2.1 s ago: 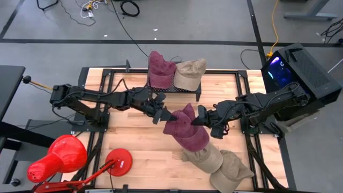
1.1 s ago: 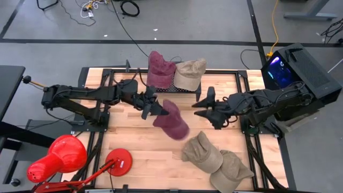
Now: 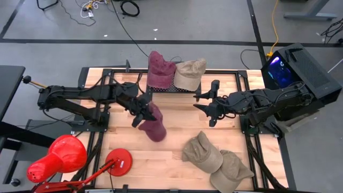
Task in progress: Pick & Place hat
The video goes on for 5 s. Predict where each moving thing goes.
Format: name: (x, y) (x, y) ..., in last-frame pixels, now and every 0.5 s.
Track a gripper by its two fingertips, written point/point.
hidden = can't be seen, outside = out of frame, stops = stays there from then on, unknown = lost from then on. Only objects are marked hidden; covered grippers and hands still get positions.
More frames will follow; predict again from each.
maroon baseball cap: (153, 123) (154, 124) (155, 124) (160, 128) (155, 134) (151, 141) (148, 135) (148, 128) (148, 125) stops
robot's left gripper: (156, 119)/(156, 120) (155, 119)/(155, 119) (156, 122)/(156, 122) (157, 125)/(157, 125) (150, 135)/(150, 135) (140, 139)/(140, 139) (137, 128)/(137, 128) (139, 117)/(139, 118) (140, 113)/(140, 115) (141, 106)/(139, 113) (149, 99)/(149, 107)
robot's right gripper: (194, 105)/(194, 97) (194, 105)/(194, 97) (194, 105)/(194, 97) (193, 105)/(194, 97) (193, 105)/(194, 97) (192, 105)/(192, 97) (187, 105)/(188, 97) (187, 103)/(188, 95) stops

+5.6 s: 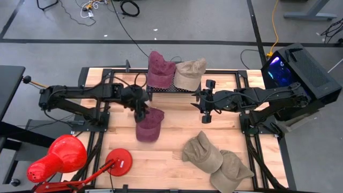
maroon baseball cap: (149, 124) (149, 124) (149, 124) (149, 124) (149, 124) (149, 124) (150, 124) (155, 113) (159, 97) (160, 85) (161, 78)
robot's left gripper: (148, 107)/(150, 113) (143, 108)/(147, 112) (143, 112)/(148, 115) (144, 114)/(150, 117) (145, 116)/(150, 118) (147, 117)/(148, 117) (150, 117)/(150, 117) (152, 108)/(152, 108) (156, 93)/(156, 93) (154, 76)/(154, 76) (156, 66)/(156, 66)

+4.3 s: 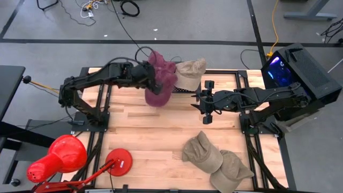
maroon baseball cap: (160, 87) (160, 80) (161, 74) (161, 68) stops
robot's left gripper: (155, 82)/(155, 82) (154, 70)/(154, 70) (154, 62)/(154, 62) (154, 61)/(154, 61) (157, 63)/(157, 63) (157, 62)/(157, 62) (158, 61)/(158, 61) (159, 60)/(159, 60) (159, 61)/(159, 61) (157, 60)/(161, 62) (156, 59)/(164, 63)

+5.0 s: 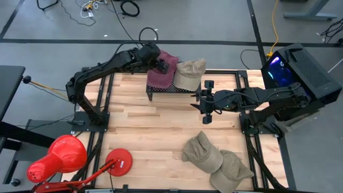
robot's left gripper: (156, 59)/(164, 63) (164, 70)/(169, 74) (164, 83)/(169, 88) (165, 101)/(169, 107) (163, 110)/(167, 117) (163, 110)/(166, 117) (156, 111)/(158, 119) (147, 114)/(148, 121) (144, 112)/(146, 119) (142, 112)/(144, 119) (136, 109)/(137, 117)
robot's right gripper: (191, 104)/(191, 97) (194, 106)/(194, 99) (198, 117)/(198, 110) (201, 122)/(200, 115) (202, 130)/(200, 123) (204, 138)/(202, 131) (206, 143)/(204, 136) (205, 146)/(204, 139) (204, 148)/(203, 142) (199, 149)/(198, 144) (199, 153)/(199, 148)

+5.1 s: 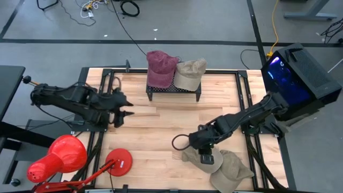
robot's left gripper: (134, 106)/(135, 114) (124, 102)/(124, 106) (124, 103)/(124, 104) (126, 110)/(126, 110) (121, 110)/(121, 110) (128, 117)/(128, 117) (132, 122)/(132, 122) (132, 123)/(132, 123) (133, 122)/(133, 122) (134, 119)/(134, 120) (134, 119)/(134, 120)

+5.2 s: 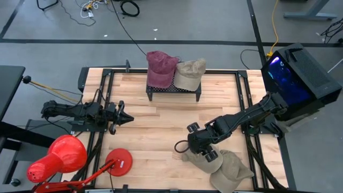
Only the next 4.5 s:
robot's right gripper: (197, 152)/(193, 144) (200, 144)/(190, 139) (202, 144)/(193, 141) (198, 144)/(189, 144) (203, 146)/(194, 147) (204, 147)/(195, 149) (203, 148)/(195, 150) (203, 148)/(196, 150) (201, 149)/(198, 150) (200, 148)/(199, 148)

